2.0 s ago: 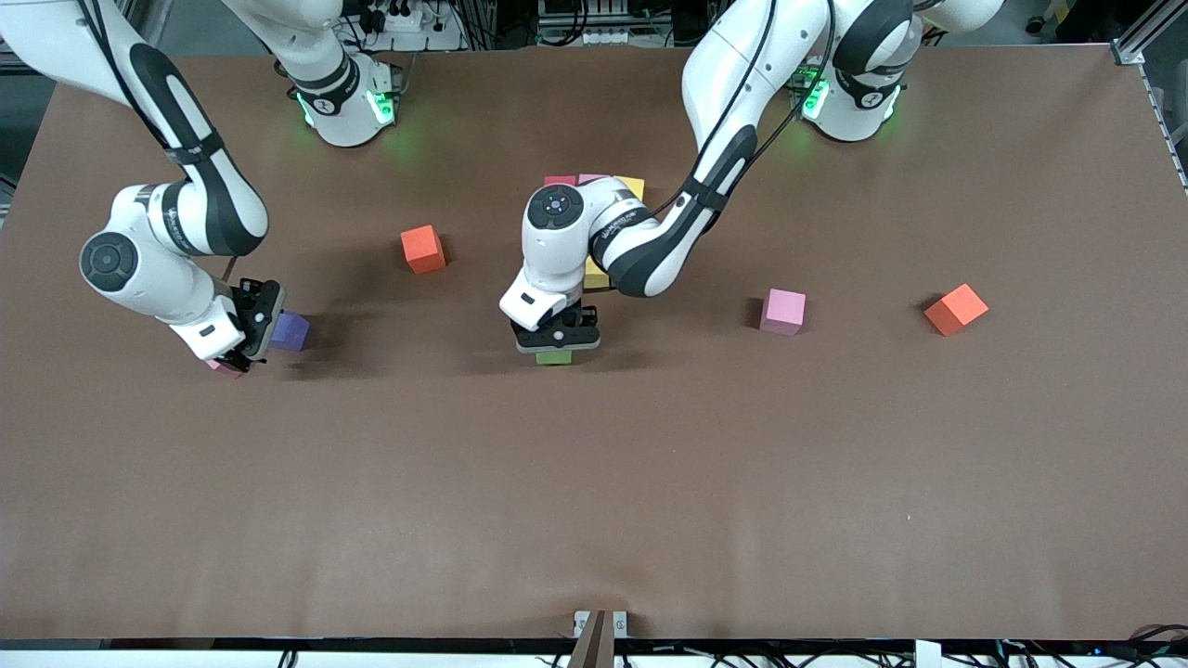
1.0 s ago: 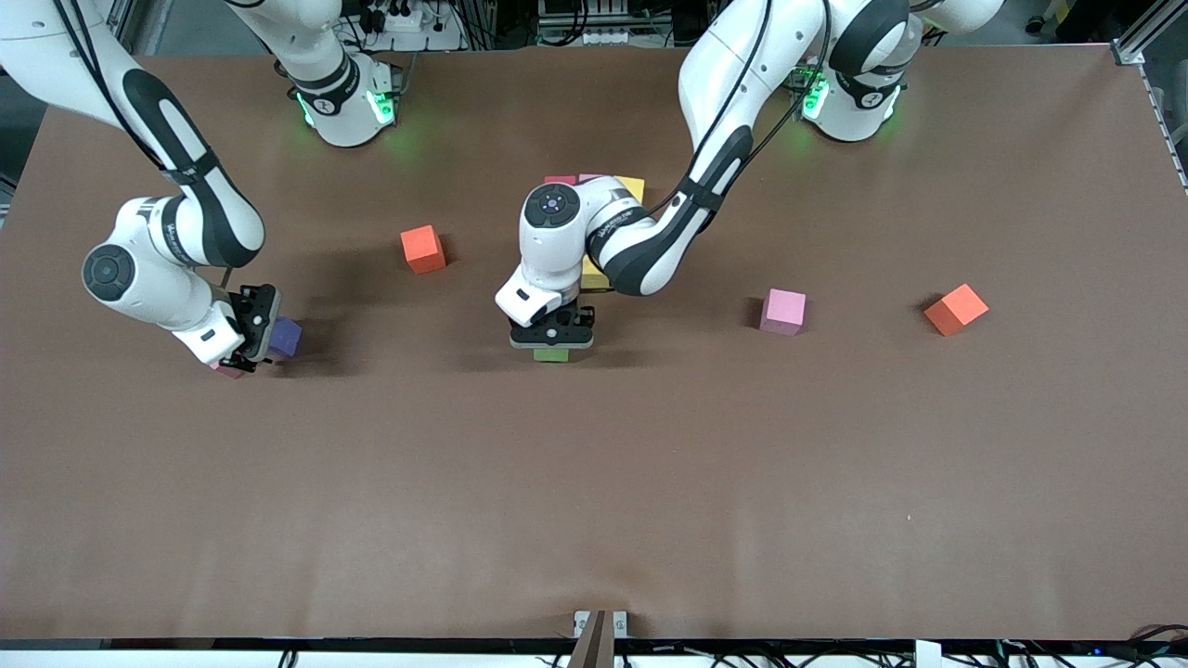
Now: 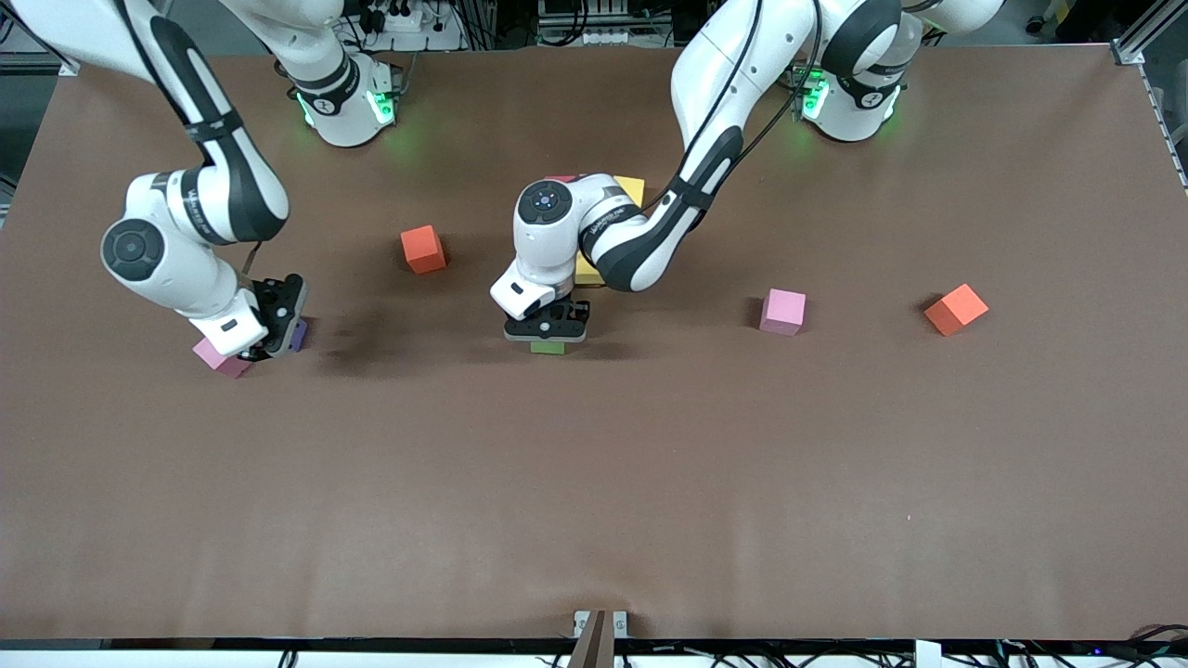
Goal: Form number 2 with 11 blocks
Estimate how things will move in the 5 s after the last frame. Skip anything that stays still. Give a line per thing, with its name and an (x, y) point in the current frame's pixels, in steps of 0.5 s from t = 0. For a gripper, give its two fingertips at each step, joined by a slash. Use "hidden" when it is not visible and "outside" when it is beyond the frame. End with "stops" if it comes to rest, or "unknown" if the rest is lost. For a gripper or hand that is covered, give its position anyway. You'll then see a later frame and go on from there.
purple block: (288, 332) (288, 332) (282, 330) (286, 328) (284, 327) (284, 330) (287, 329) (291, 330) (329, 337) (377, 344) (468, 326)
robot's left gripper: (532, 335)/(562, 335) (518, 326)/(565, 328) (515, 328)/(565, 329) (589, 354)/(640, 343) (691, 369)/(741, 354) (733, 329)/(784, 322) (766, 319)/(816, 320) (751, 318)/(799, 322) (754, 316)/(802, 322) (761, 318)/(793, 322) (761, 321)/(792, 319)
robot's right gripper: (283, 345)/(290, 326) (270, 349)/(285, 312) (247, 355)/(264, 308) (262, 356)/(276, 312) (262, 353)/(274, 308) (251, 349)/(262, 302) (275, 342)/(286, 299) (280, 343)/(288, 316) (292, 355)/(298, 329) (362, 358)/(373, 332) (455, 337)/(469, 311)

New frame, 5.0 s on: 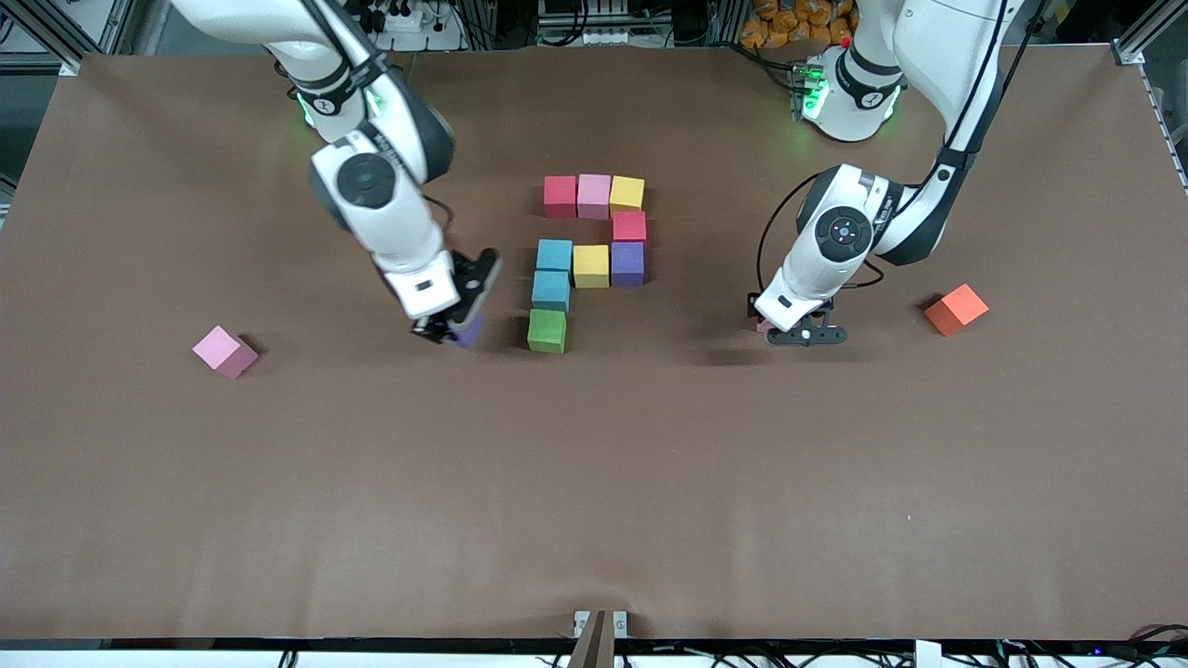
purple block: (464, 327) (559, 317) (579, 323) (594, 329) (592, 334) stops
pink block: (776, 317) (791, 327) (811, 333) (817, 340) (813, 345) stops
robot's left gripper: (761, 320)/(792, 319) (784, 340)/(810, 323) (814, 353)/(832, 327) (820, 359)/(833, 330) (819, 368)/(831, 338) stops
robot's right gripper: (450, 338)/(464, 312) (547, 326)/(560, 299) (575, 339)/(586, 313) (590, 339)/(596, 313) (592, 347)/(596, 322) (591, 348)/(593, 322) stops

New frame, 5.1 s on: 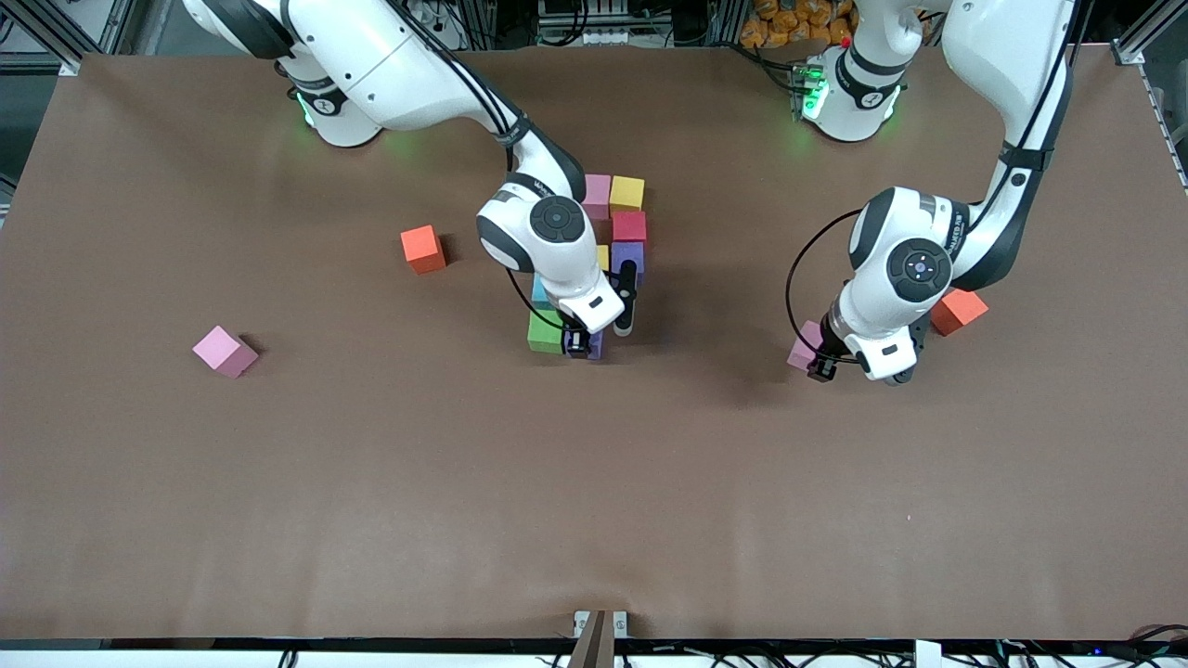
pink block: (807, 347) (807, 347) (799, 351) (779, 360) (720, 362) (661, 363) (622, 352) (616, 349) stops
robot's left gripper: (813, 369)/(824, 339) (813, 370)/(824, 339) (814, 371)/(823, 340) (784, 381)/(792, 350) (736, 395)/(739, 362) (659, 388)/(661, 355) (626, 372)/(627, 340) (620, 367)/(622, 336) stops
robot's right gripper: (584, 353)/(587, 327) (583, 356)/(587, 322) (584, 359)/(589, 316) (577, 352)/(583, 307) (481, 364)/(506, 315) (295, 380)/(353, 333) (166, 326)/(240, 298) (62, 293)/(142, 278) (24, 269)/(104, 261) outside/(50, 229) outside/(33, 226)

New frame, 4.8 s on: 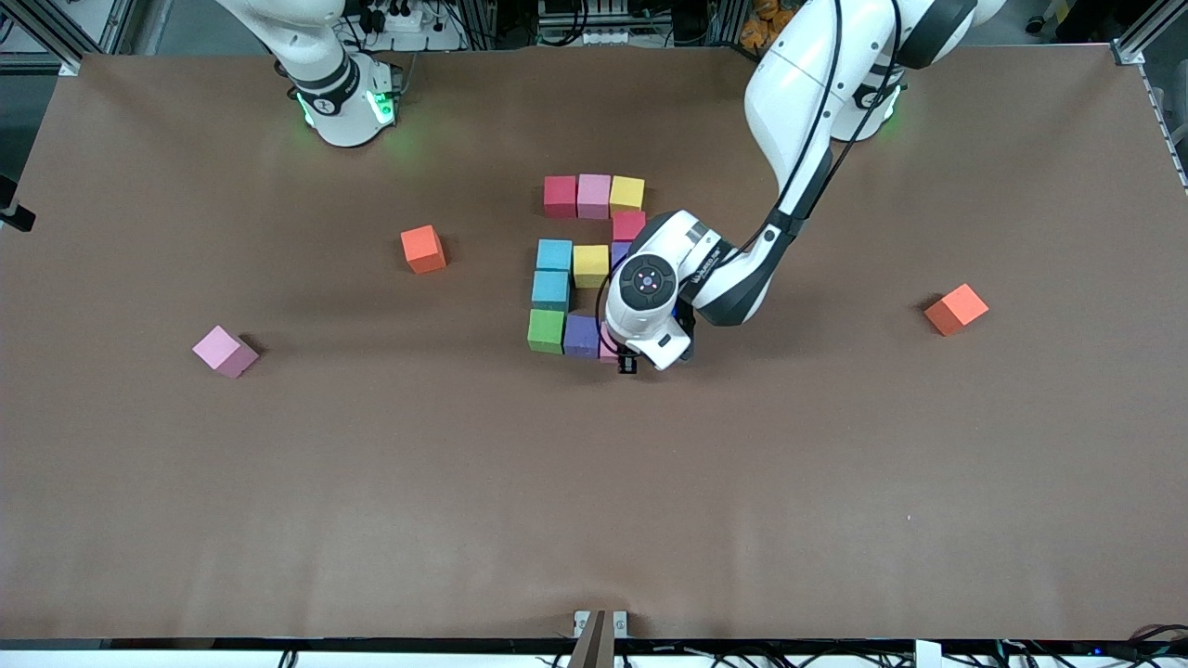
robot's left gripper: (623, 360)/(622, 329) (625, 363)/(625, 321) (627, 359)/(629, 311) (692, 375)/(696, 321) (834, 399)/(844, 339) (937, 346)/(983, 299) (999, 287)/(1068, 260) (1016, 234)/(1100, 228) (1000, 230)/(1085, 232) (996, 233)/(1080, 236) (993, 239)/(1076, 241)
robot's right gripper: outside/(32, 225) outside/(24, 225) outside/(33, 229) outside/(37, 230) outside/(35, 231) outside/(44, 238) (81, 264)/(162, 256) (72, 263)/(154, 256) stops

